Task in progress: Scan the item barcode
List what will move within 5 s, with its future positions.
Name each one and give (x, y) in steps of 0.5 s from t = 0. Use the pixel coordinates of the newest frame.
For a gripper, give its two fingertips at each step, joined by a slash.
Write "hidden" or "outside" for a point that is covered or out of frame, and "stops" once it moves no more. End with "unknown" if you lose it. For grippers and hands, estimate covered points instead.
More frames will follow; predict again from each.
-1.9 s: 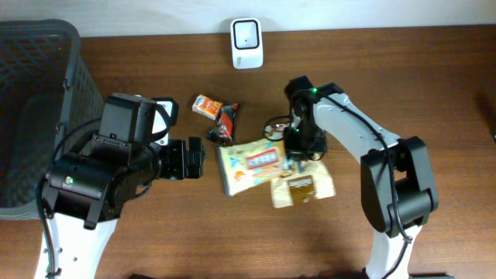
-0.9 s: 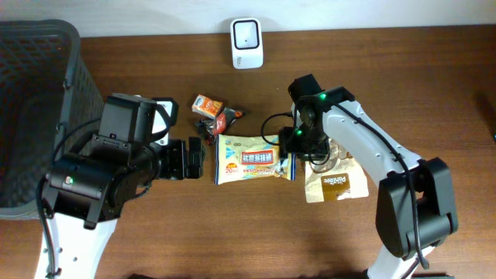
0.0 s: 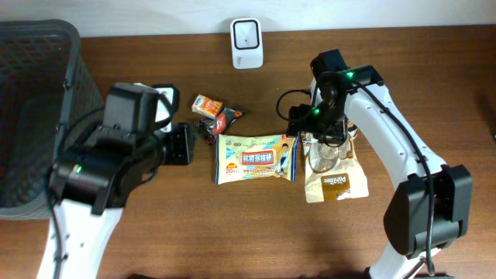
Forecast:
yellow wet wipes pack: (255, 159) (255, 159) (255, 159) (260, 162) (269, 164) (269, 164) (269, 164) (269, 166) (272, 170) (277, 173) (276, 173)
beige and brown snack pouch: (333, 164) (333, 164) (333, 164) (335, 164) (338, 164) (338, 164) (338, 164) (338, 164) (343, 164) (351, 165) (351, 165)
robot's left gripper: (174, 137)/(193, 136) (217, 142)/(217, 142) (233, 160)/(233, 160) (204, 165)/(204, 165) (232, 151)/(232, 151) (234, 171)/(234, 171) (225, 145)/(225, 145) (248, 161)/(248, 161) (217, 172)/(217, 172) (188, 148)/(221, 137) (171, 154)/(205, 141)
robot's right gripper: (287, 135)/(317, 140) (289, 138)/(289, 138) (277, 154)/(277, 154) (304, 176)/(304, 176) (282, 153)/(283, 153) (289, 165)/(289, 165) (289, 146)/(289, 146) (286, 150)/(286, 150) (309, 168)/(309, 168) (280, 154)/(314, 157) (282, 162)/(313, 154)

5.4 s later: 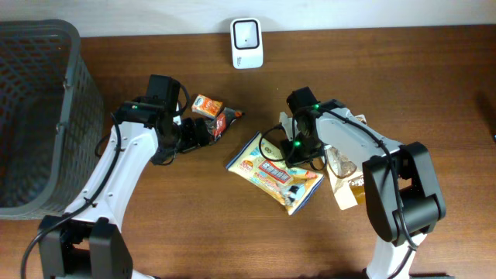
yellow wet wipes pack: (275, 173) (285, 168) (290, 165) (290, 165) (288, 162) (285, 159) (269, 155) (263, 154) (288, 154) stops
beige and brown snack pouch: (351, 164) (351, 164) (351, 164) (352, 160) (355, 159) (358, 159) (358, 159) (355, 161) (357, 161) (359, 159) (361, 158)
robot's left gripper: (170, 154)/(205, 141) (170, 154)/(205, 141) (171, 152)/(205, 139) (161, 152)/(195, 136) (153, 152)/(186, 135) stops
robot's right gripper: (289, 164)/(289, 164) (307, 147)/(307, 147) (290, 153)/(318, 146) (264, 183)/(294, 163) (273, 188)/(300, 169) (299, 170)/(300, 170) (248, 157)/(248, 157) (257, 167)/(257, 168) (303, 153)/(318, 159) (278, 165)/(310, 152) (281, 168)/(304, 156)

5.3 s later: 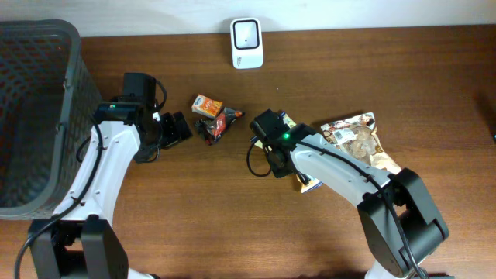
yellow wet wipes pack: (288, 152) (287, 151) (253, 153) (243, 165) (278, 153) (256, 153) (256, 153) (262, 152) (241, 149) (223, 151) (205, 154)
robot's left gripper: (153, 152)/(186, 135) (153, 153)/(186, 135) (153, 153)/(186, 135) (149, 153)/(183, 136) (151, 153)/(181, 137) (184, 147)/(214, 136) (225, 159)/(248, 152) (255, 168)/(256, 168) (222, 153)/(222, 153) (171, 131)/(171, 131) (160, 157)/(160, 157)
robot's right gripper: (291, 161)/(293, 160) (293, 166)/(296, 164) (250, 157)/(250, 157) (249, 167)/(249, 167) (288, 161)/(288, 161) (256, 151)/(256, 151) (263, 152)/(285, 158) (282, 156)/(313, 161) (288, 157)/(321, 160) stops

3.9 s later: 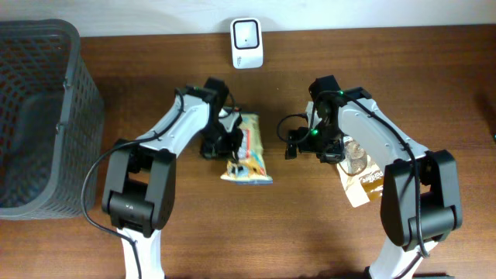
yellow wet wipes pack: (245, 149) (227, 151) (208, 153) (198, 154) (219, 150) (241, 145) (244, 146) (249, 142) (250, 138) (247, 141) (267, 164)
robot's left gripper: (236, 161)/(236, 161) (176, 131)/(176, 131) (159, 150)/(159, 150) (200, 159)/(200, 159) (211, 158)/(211, 158) (235, 157)/(235, 157) (245, 140)/(256, 139) (247, 121)/(259, 120) (223, 119)/(225, 118) (200, 116)/(201, 116) (215, 122)/(215, 122)
robot's right gripper: (287, 157)/(320, 160) (290, 157)/(323, 160) (290, 156)/(323, 159) (296, 155)/(315, 157) (273, 144)/(273, 144) (252, 153)/(252, 153) (251, 159)/(252, 159) (281, 145)/(285, 147) (289, 137)/(295, 139) (259, 153)/(260, 154) (289, 165)/(293, 166)

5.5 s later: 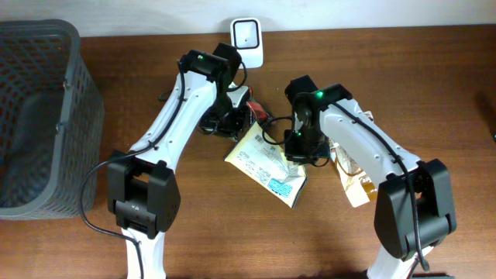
yellow wet wipes pack: (267, 164) (269, 167) (288, 158) (287, 160) (287, 159) (287, 159) (276, 160) (263, 162) (252, 163) (250, 159) (249, 157)
robot's left gripper: (237, 139)/(237, 139) (238, 145)/(238, 145) (248, 146)/(248, 146) (270, 148)/(270, 148) (250, 154)/(250, 154) (230, 149)/(230, 149) (228, 140)/(228, 140) (231, 148)/(231, 148) (225, 144)/(225, 144) (217, 147)/(217, 147) (219, 147)/(219, 147)
robot's right gripper: (295, 163)/(296, 163) (291, 184)/(291, 184) (309, 157)/(311, 157) (313, 139)/(325, 143) (312, 142)/(333, 147) (308, 152)/(312, 152) (281, 156)/(285, 157) (279, 146)/(285, 148) (270, 183)/(271, 184) (281, 169)/(281, 169) (267, 147)/(268, 147)

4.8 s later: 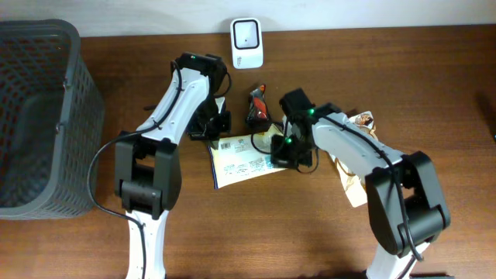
yellow wet wipes pack: (250, 157) (248, 157) (247, 156) (246, 155) (245, 155) (252, 147) (282, 131) (312, 134) (298, 150) (284, 157) (276, 159)
red and black packet: (258, 107) (258, 107) (258, 107) (258, 107) (258, 107) (258, 106) (263, 104) (270, 102) hidden hidden (270, 102)
robot's left gripper: (217, 148)/(217, 148) (232, 160)/(232, 160) (219, 165)/(219, 165) (197, 143)/(197, 143) (170, 141)/(202, 134) (169, 142)/(200, 134) (167, 142)/(202, 134) (168, 150)/(197, 143) (179, 155)/(195, 153) (192, 155)/(192, 155) (228, 150)/(228, 150)
robot's right gripper: (275, 165)/(275, 165) (267, 148)/(267, 148) (293, 164)/(293, 164) (284, 142)/(309, 146) (260, 148)/(290, 147) (273, 151)/(273, 151) (298, 89)/(298, 89) (322, 121)/(323, 121) (257, 146)/(262, 146) (256, 147)/(291, 148) (296, 148)/(302, 149)

